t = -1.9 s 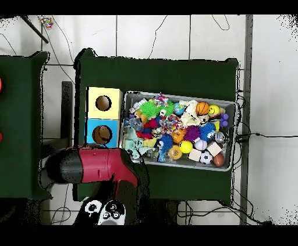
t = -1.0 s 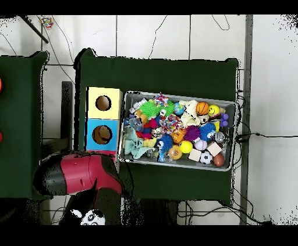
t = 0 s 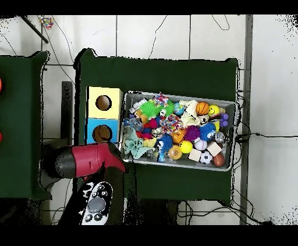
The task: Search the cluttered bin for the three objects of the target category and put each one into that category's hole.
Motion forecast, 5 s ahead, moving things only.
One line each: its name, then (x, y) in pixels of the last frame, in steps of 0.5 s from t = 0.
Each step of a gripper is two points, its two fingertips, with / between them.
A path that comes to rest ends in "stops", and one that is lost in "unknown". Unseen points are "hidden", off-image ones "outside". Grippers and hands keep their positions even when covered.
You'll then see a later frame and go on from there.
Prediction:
robot gripper: (95, 163)/(103, 163) (95, 163)/(104, 163) (95, 163)/(104, 163) (95, 164)/(104, 164) (95, 164)/(105, 164) (94, 165)/(107, 165) (94, 165)/(106, 165) (93, 166)/(106, 166) (92, 167)/(104, 168) (92, 169)/(105, 171) (93, 172)/(105, 174)

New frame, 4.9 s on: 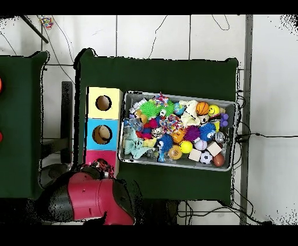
robot gripper: (93, 170)/(105, 172) (93, 175)/(105, 177) (94, 179)/(107, 181) (96, 182)/(108, 184) (98, 184)/(110, 187) (112, 176)/(125, 180) (117, 174)/(129, 178) (110, 175)/(122, 179) (107, 175)/(119, 179) (108, 176)/(120, 181) (105, 181)/(117, 187)

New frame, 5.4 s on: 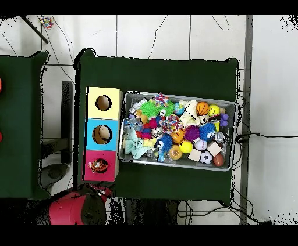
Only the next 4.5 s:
robot gripper: (95, 188)/(107, 194) (87, 193)/(98, 200) (90, 188)/(101, 195) (98, 185)/(109, 192) (101, 183)/(111, 190) (101, 181)/(110, 190) (99, 176)/(108, 185) (97, 170)/(106, 179) (96, 166)/(105, 175) (95, 164)/(104, 173)

